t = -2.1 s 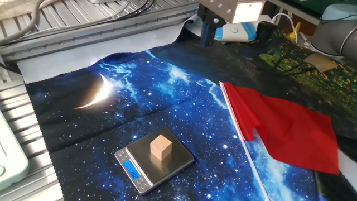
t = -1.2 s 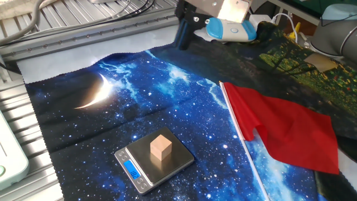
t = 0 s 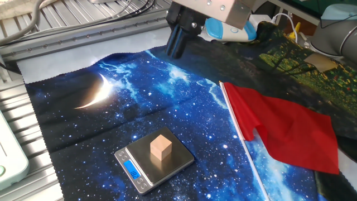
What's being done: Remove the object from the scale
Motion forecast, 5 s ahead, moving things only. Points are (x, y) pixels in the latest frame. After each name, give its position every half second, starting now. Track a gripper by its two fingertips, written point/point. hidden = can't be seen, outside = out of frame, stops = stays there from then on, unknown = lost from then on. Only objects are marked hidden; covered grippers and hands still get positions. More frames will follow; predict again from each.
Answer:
two-finger gripper: (169, 55)/(176, 58) (171, 64)/(178, 67) (175, 71)/(181, 74) (177, 73)/(184, 77) (178, 74)/(185, 78) (180, 75)/(186, 78) (181, 75)/(188, 78) (178, 79)/(184, 82) (168, 89)/(173, 92) (142, 109)/(150, 114) (130, 125)/(149, 138)

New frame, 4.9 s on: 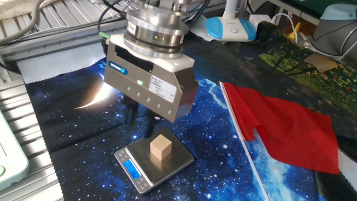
wooden cube: (161, 147) (161, 147) (161, 147) (161, 147) (160, 147) (160, 146) (160, 146) (158, 141) (150, 127) (138, 105) (135, 101)
two-finger gripper: (129, 124)/(147, 137) (135, 127)/(156, 141) (142, 130)/(166, 146) (148, 132)/(173, 149) (149, 135)/(170, 150) (151, 138)/(166, 151) (153, 140)/(163, 152) (151, 135)/(161, 147) (144, 121)/(154, 132) (132, 99)/(142, 108) (129, 95)/(137, 105)

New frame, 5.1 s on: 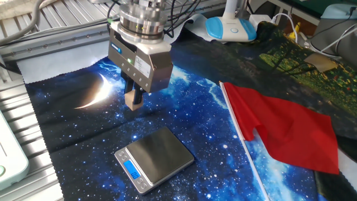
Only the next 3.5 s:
wooden cube: (134, 100) (134, 102) (134, 105) (134, 106) stops
two-finger gripper: (128, 94)/(137, 104) (128, 97)/(137, 106) (128, 99)/(137, 109) (129, 101)/(137, 110) (129, 102)/(139, 111) (131, 96)/(144, 106) (133, 86)/(151, 98) (135, 76)/(158, 90)

